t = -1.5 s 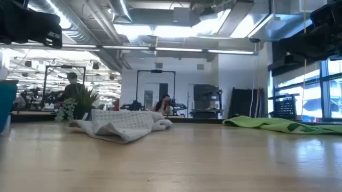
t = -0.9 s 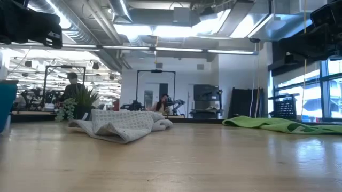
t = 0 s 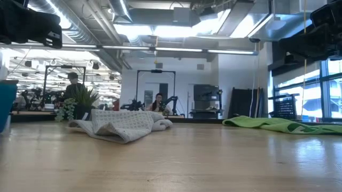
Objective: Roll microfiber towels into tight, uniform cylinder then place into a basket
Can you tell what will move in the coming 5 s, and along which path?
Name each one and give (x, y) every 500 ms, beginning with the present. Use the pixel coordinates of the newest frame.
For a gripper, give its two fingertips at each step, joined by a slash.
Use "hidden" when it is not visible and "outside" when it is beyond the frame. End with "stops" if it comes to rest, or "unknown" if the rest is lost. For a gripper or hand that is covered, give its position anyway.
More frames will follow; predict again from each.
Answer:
robot's left gripper: (56, 17)/(56, 17) (56, 17)/(56, 17) (56, 17)/(56, 17) (57, 18)/(57, 18) (58, 0)/(58, 0) (79, 8)/(79, 8) (81, 53)/(81, 53) (84, 76)/(85, 75) (81, 99)/(86, 98) (82, 117)/(87, 117) (87, 123)/(91, 123)
robot's right gripper: (279, 42)/(278, 43) (279, 38)/(278, 38) (279, 38)/(279, 38) (279, 39)/(278, 39) (275, 40)/(274, 40) (275, 37)/(274, 37) stops

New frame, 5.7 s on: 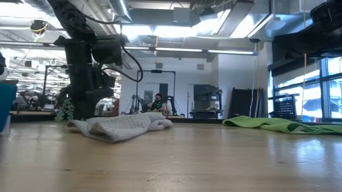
white waffle-weave towel: (122, 126) (122, 116) (133, 105) (136, 99) (136, 98) (136, 96) (135, 93) (131, 90) (129, 87) (127, 83) (125, 79)
robot's left gripper: (91, 122)/(91, 122) (130, 77)/(130, 77) (145, 50)/(145, 50) (144, 37)/(144, 37) (143, 32)/(143, 32) (143, 31)/(143, 31) (142, 25)/(142, 25) (141, 10)/(141, 10) (142, 9)/(142, 9) outside outside
robot's right gripper: (272, 40)/(271, 40) (266, 30)/(266, 31) (238, 36)/(238, 36) (201, 37)/(201, 37) (173, 56)/(173, 55) (161, 64)/(161, 62) (161, 67)/(161, 66) (162, 68)/(162, 67) stops

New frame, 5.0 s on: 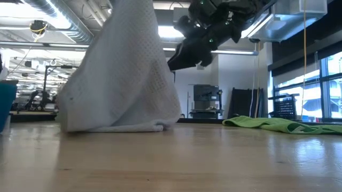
white waffle-weave towel: (125, 79) (125, 83) (118, 89) (111, 91) (114, 90) (120, 92) (125, 95) (132, 94) (137, 91) (133, 85) (128, 82)
robot's left gripper: outside outside (119, 12)/(119, 12) (128, 15)/(128, 15) (134, 17)/(134, 17) (141, 21)/(141, 21) (144, 23)/(144, 23) (149, 21)/(149, 21) (154, 2)/(154, 2) outside outside
robot's right gripper: (164, 69)/(162, 68) (163, 64)/(160, 63) (160, 53)/(157, 52) (154, 39)/(149, 38) (151, 30)/(145, 30) (153, 30)/(147, 30) (155, 33)/(148, 33) (156, 35)/(149, 35) (153, 40)/(147, 39) (156, 45)/(149, 43) (158, 51)/(152, 50)

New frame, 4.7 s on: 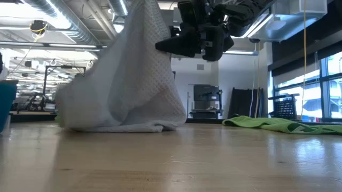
white waffle-weave towel: (131, 82) (125, 82) (119, 83) (117, 83) (118, 83) (119, 83) (130, 82) (151, 75) (166, 65) (169, 63) (173, 73)
robot's left gripper: outside outside outside outside outside outside (127, 6)/(127, 6) (130, 6)/(130, 6) (126, 14)/(126, 14) (131, 11)/(131, 11) (133, 21)/(133, 21)
robot's right gripper: (157, 46)/(150, 44) (161, 57)/(155, 56) (180, 85)/(172, 85) (194, 100)/(186, 100) (202, 109)/(195, 109) (198, 109)/(198, 109) (197, 89)/(196, 89) (205, 42)/(205, 42) (206, 33)/(206, 32) (206, 17)/(206, 17) (215, 38)/(215, 38)

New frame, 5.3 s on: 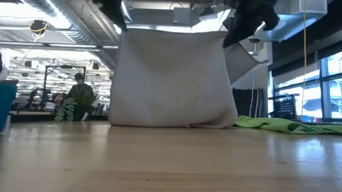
white waffle-weave towel: (175, 79) (170, 73) (170, 67) (172, 68) (170, 79) (168, 78) (164, 70) (162, 69) (163, 77) (166, 86) (176, 101)
robot's left gripper: (125, 30)/(125, 30) (129, 20)/(129, 20) (134, 1)/(134, 1) (136, 16)/(136, 16) (130, 39)/(130, 39) (125, 38)/(125, 38) (127, 13)/(127, 13) (123, 18)/(123, 18) (119, 31)/(119, 31) (108, 37)/(108, 37) (71, 65)/(71, 65)
robot's right gripper: (222, 47)/(221, 47) (210, 40)/(210, 40) (207, 19)/(207, 19) (203, 28)/(203, 28) (208, 50)/(208, 50) (206, 49)/(206, 49) (200, 33)/(200, 33) (201, 35)/(201, 35) (203, 52)/(203, 52) (209, 63)/(209, 63) (238, 93)/(238, 93)

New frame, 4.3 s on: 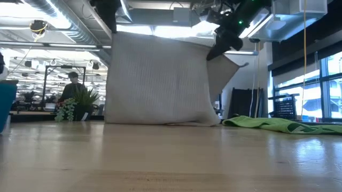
white waffle-weave towel: (162, 81) (172, 95) (182, 110) (190, 123) (192, 126) (192, 126) (192, 126) (192, 126) (192, 126) (192, 126) (188, 126)
robot's left gripper: (115, 32)/(115, 32) (85, 57)/(85, 57) (78, 72)/(78, 72) (80, 75)/(80, 75) (80, 75)/(80, 75) (82, 74)/(82, 74) (86, 73)/(86, 73) (88, 72)/(88, 72) stops
robot's right gripper: (208, 60)/(208, 60) (223, 79)/(223, 79) (241, 97)/(241, 97) (246, 96)/(241, 98) (235, 82)/(226, 84) (204, 83)/(206, 84) (201, 111)/(205, 111) (204, 121)/(207, 120) (205, 122)/(207, 122) (203, 120)/(203, 120) (210, 118)/(210, 118)

